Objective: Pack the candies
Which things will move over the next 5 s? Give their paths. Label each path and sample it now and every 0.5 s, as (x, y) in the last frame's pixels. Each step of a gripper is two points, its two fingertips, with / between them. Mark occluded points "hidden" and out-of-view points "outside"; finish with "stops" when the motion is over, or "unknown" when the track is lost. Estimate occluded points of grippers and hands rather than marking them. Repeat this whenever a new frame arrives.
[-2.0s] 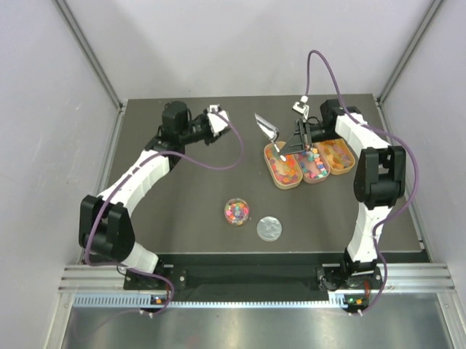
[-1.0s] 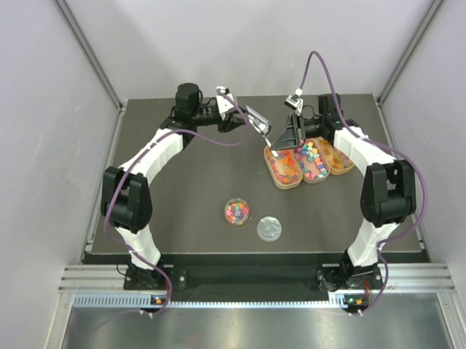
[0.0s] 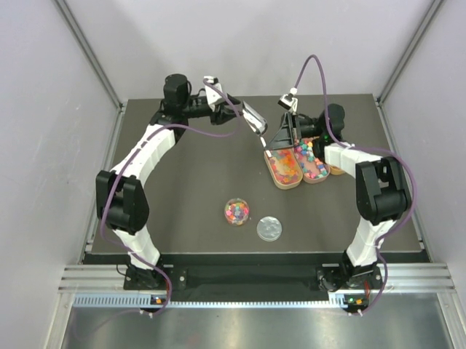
metal scoop: (256, 126) (255, 128) (254, 129) (250, 135) (246, 139) (245, 136) (244, 132) (242, 130) stops
robot's left gripper: (240, 102)/(242, 113) (237, 98)/(240, 108) (243, 105)/(244, 107) (234, 111)/(234, 111) (229, 117)/(229, 117) (228, 111)/(228, 111) (227, 111)/(227, 111) (224, 109)/(224, 109) stops
robot's right gripper: (264, 148)/(264, 148) (262, 150)/(262, 151) (261, 151)/(261, 151) (264, 148)/(264, 148) (269, 128)/(266, 133) (294, 98)/(289, 100) (302, 56)/(309, 51) (279, 111)/(301, 92) (270, 150)/(287, 126) (259, 156)/(272, 133) (251, 152)/(259, 138)

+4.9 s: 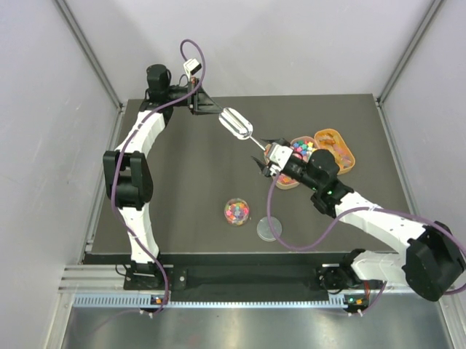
metal scoop: (240, 127) (241, 128) (245, 127) (256, 120) (297, 117) (336, 139) (342, 151) (342, 153) (340, 152) (335, 151) (331, 151)
robot's left gripper: (223, 110)/(223, 110) (224, 111)/(224, 111) (226, 112)/(226, 112) (225, 112)/(225, 111) (227, 95)/(227, 95) (254, 112)/(259, 115) (260, 120)/(266, 123) (264, 117)/(269, 121) (262, 126)/(267, 130) (260, 133)/(265, 136) (258, 131)/(264, 135)
robot's right gripper: (252, 155)/(260, 139) (250, 147)/(255, 138) (251, 144)/(254, 139) (254, 137)/(255, 135) (308, 113)/(310, 112) (339, 144)/(341, 143) (345, 151)/(347, 151) (344, 156)/(346, 156) (344, 167)/(346, 166) (337, 166)/(339, 165) (335, 167)/(336, 167)

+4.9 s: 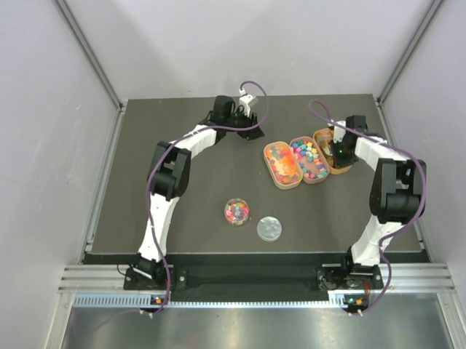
metal scoop: (332, 151) (327, 151) (329, 141) (298, 159) (272, 189) (259, 202) (251, 203) (284, 180) (319, 166) (344, 165) (362, 164)
robot's left gripper: (259, 131)/(264, 134) (248, 128)/(254, 133) (237, 120)/(243, 125) (193, 127)/(201, 131) (178, 138)/(187, 141) (174, 147)/(183, 150) (173, 149)/(181, 152) (174, 147)/(182, 150) (176, 142)/(185, 144) (179, 148)/(188, 150) (177, 149)/(190, 153)
robot's right gripper: (335, 167)/(336, 167) (332, 172)/(334, 172) (336, 161)/(338, 161) (309, 173)/(310, 171) (287, 193)/(287, 191) (284, 189)/(283, 187) (281, 183)/(280, 181) (292, 184)/(291, 182) (353, 178)/(354, 177) (361, 186)/(363, 186) (358, 178)/(373, 175)

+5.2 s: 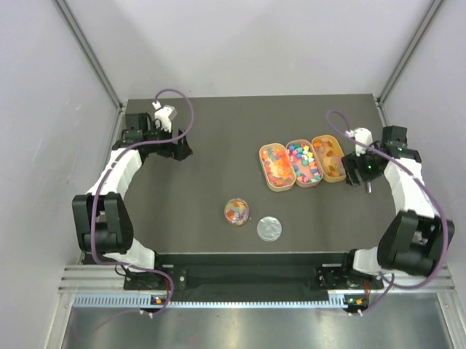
round silver lid: (269, 228) (269, 228) (269, 228) (269, 228) (269, 228) (266, 218) (258, 196) (241, 201) (239, 206) (237, 209) (235, 208)
robot's left gripper: (174, 146)/(192, 152) (165, 165)/(185, 163) (154, 170)/(174, 166) (154, 170)/(174, 166) (155, 171)/(175, 167) (156, 169)/(176, 165) (159, 166)/(178, 162) (157, 166)/(176, 163) (156, 169)/(176, 166) stops
robot's right gripper: (347, 181)/(365, 172) (289, 214)/(278, 191) (278, 230)/(259, 212) (281, 232)/(259, 217) (280, 234)/(259, 221) (283, 216)/(266, 201) (266, 201)/(250, 184) (251, 206)/(234, 192) (250, 212)/(232, 199) (247, 215)/(229, 202) (246, 215)/(226, 201)

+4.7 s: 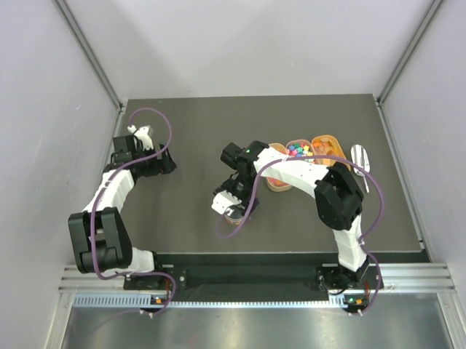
robot's left gripper: (156, 169)/(176, 166) (156, 170)/(176, 167) (157, 167)/(176, 167) (172, 192)/(172, 192) (175, 196)/(175, 196) (176, 195)/(176, 195) (187, 199)/(192, 217) (213, 212)/(210, 235) (221, 199)/(217, 220) (224, 198)/(223, 217) (233, 206)/(233, 221)
robot's right gripper: (245, 214)/(227, 202) (246, 215)/(225, 199) (254, 212)/(234, 195) (232, 203)/(232, 203) (230, 215)/(230, 215) (232, 205)/(232, 205) (238, 204)/(238, 204) (255, 196)/(252, 169) (246, 195)/(241, 170) (251, 181)/(248, 155) (268, 165)/(270, 138)

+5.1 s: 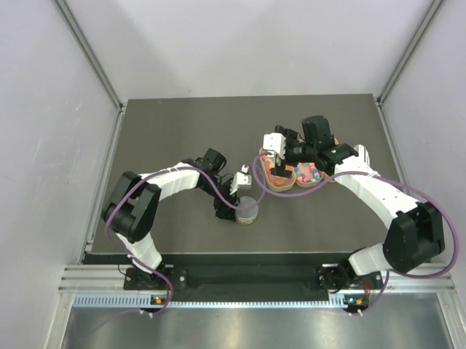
round silver lid: (246, 207) (259, 205) (262, 202) (263, 203) (270, 205) (272, 203) (272, 203) (273, 203) (271, 203) (268, 203) (265, 204)
clear jar of candies: (246, 211) (259, 208) (262, 206) (263, 206) (270, 209) (272, 206) (272, 206) (272, 206) (271, 206) (268, 206) (265, 207)
robot's left gripper: (237, 205)/(237, 221) (253, 200)/(254, 219) (248, 202)/(255, 221) (252, 204)/(257, 224) (260, 204)/(265, 226) (264, 200)/(269, 219) (265, 200)/(270, 219) (265, 201)/(270, 219) (265, 200)/(269, 219) (262, 201)/(266, 220) (260, 202)/(264, 220)
robot's right gripper: (270, 169)/(273, 141) (281, 169)/(286, 141) (284, 174)/(287, 147) (282, 190)/(272, 166) (281, 199)/(265, 180) (287, 206)/(269, 187) (282, 209)/(264, 191) (280, 212)/(264, 196) (279, 213)/(265, 196) (274, 212)/(261, 195) (268, 213)/(261, 195)

